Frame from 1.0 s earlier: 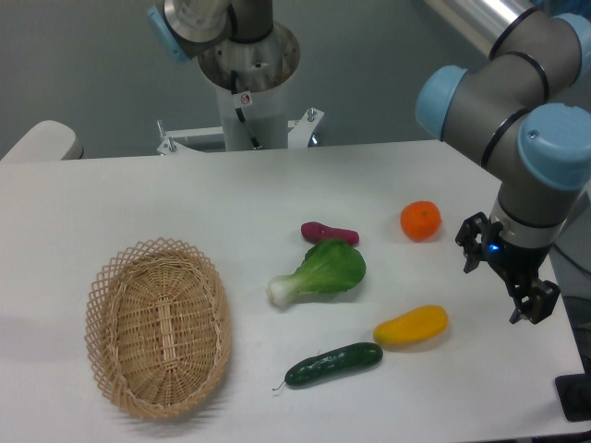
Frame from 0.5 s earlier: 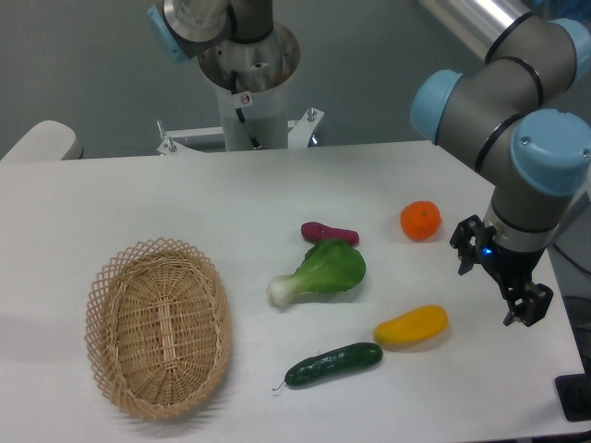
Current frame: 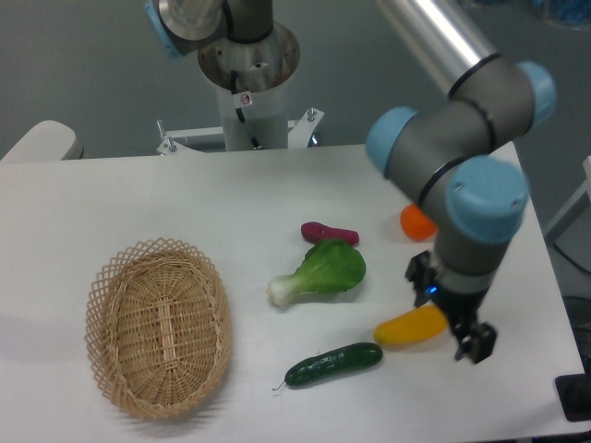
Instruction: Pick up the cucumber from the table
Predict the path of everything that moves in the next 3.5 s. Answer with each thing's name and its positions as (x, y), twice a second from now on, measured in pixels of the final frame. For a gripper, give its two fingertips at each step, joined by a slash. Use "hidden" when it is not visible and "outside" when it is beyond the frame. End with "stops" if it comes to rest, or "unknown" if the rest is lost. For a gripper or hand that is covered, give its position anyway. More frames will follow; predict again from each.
dark green cucumber: (333, 364) (333, 364) (333, 364) (338, 366) (345, 368) (359, 368) (389, 358) (408, 346)
gripper: (463, 348)/(424, 301) (398, 380)/(368, 332) (361, 381)/(334, 334) (344, 383)/(319, 339) (333, 368)/(329, 360) (355, 375)/(351, 369) (390, 362)/(384, 355) (421, 345)/(413, 338)

